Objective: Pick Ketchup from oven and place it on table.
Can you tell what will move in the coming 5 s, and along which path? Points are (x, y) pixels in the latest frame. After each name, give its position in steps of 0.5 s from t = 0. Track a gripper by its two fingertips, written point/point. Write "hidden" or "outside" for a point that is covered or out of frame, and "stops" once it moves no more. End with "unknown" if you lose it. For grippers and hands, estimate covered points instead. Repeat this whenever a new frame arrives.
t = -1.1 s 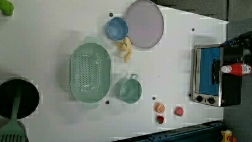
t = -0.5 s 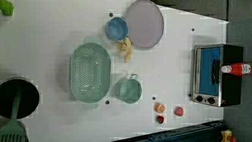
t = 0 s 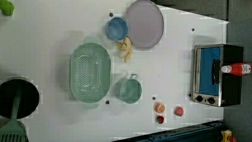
red ketchup bottle: (237, 69) (237, 69) (237, 69) (237, 69) (238, 70) (239, 71) (242, 69) (247, 63) (225, 60) (201, 62) (179, 72)
black robot gripper: outside outside outside (243, 63)/(243, 79) (241, 63)/(242, 78) (243, 65)/(242, 79) (243, 65)/(243, 79) outside outside (204, 48)/(212, 65) (182, 61)/(189, 76)

